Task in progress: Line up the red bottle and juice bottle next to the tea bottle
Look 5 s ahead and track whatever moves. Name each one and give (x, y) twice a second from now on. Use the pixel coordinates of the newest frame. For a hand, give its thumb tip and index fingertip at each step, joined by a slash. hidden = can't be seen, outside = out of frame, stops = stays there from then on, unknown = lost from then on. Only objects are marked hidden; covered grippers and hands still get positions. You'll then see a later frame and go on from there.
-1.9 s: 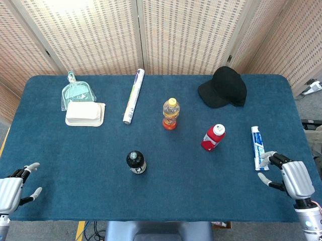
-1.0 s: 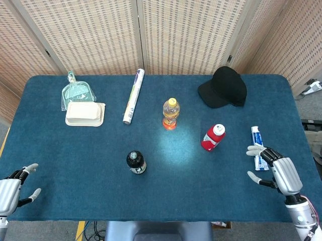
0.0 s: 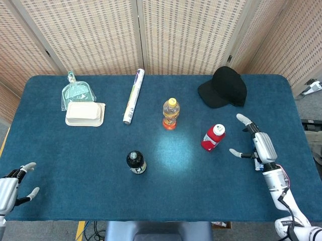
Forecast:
red bottle with white cap: (213, 138) (213, 138) (213, 138) (213, 138) (209, 140) (194, 146) (175, 153) (165, 161) stops
left robot hand: (39, 188)/(36, 163) (38, 188)/(35, 163) (36, 188)/(33, 163) (35, 187)/(31, 163) (34, 187)/(30, 163) (33, 187)/(29, 162) (30, 186)/(25, 161) (28, 185)/(23, 161) (28, 185)/(23, 161) (31, 186)/(26, 162) (33, 186)/(29, 162)
right robot hand: (230, 150)/(237, 115) (221, 148)/(228, 116) (212, 148)/(217, 119) (208, 148)/(211, 123) (204, 149)/(205, 130) (190, 155)/(189, 135) (172, 164)/(168, 143) (162, 172)/(157, 151) (167, 172)/(160, 141) (183, 162)/(180, 125) (200, 147)/(206, 108)

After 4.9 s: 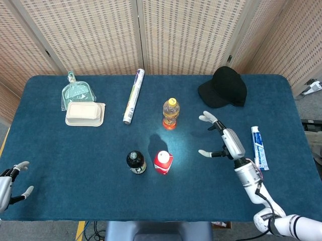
juice bottle with yellow cap: (171, 114) (171, 114) (171, 114) (171, 114) (171, 114) (171, 114) (171, 114) (173, 115) (177, 117) (194, 128) (199, 144)
right robot hand: (199, 151)/(204, 112) (204, 132)/(216, 94) (193, 124)/(203, 89) (179, 123)/(187, 90) (170, 124)/(175, 91) (166, 124)/(171, 96) (168, 122)/(172, 100) (171, 122)/(175, 102) (175, 125)/(180, 103) (193, 136)/(197, 114) (198, 152)/(203, 131)

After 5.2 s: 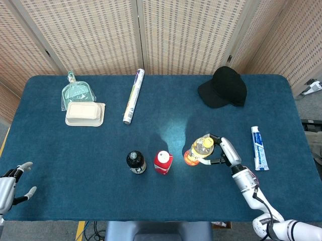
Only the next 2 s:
juice bottle with yellow cap: (199, 151) (194, 156) (190, 161) (190, 164) (188, 164)
right robot hand: (198, 159)/(203, 137) (193, 165)/(197, 143) (190, 169)/(192, 148) (191, 174)/(187, 152) (196, 175)/(191, 142)

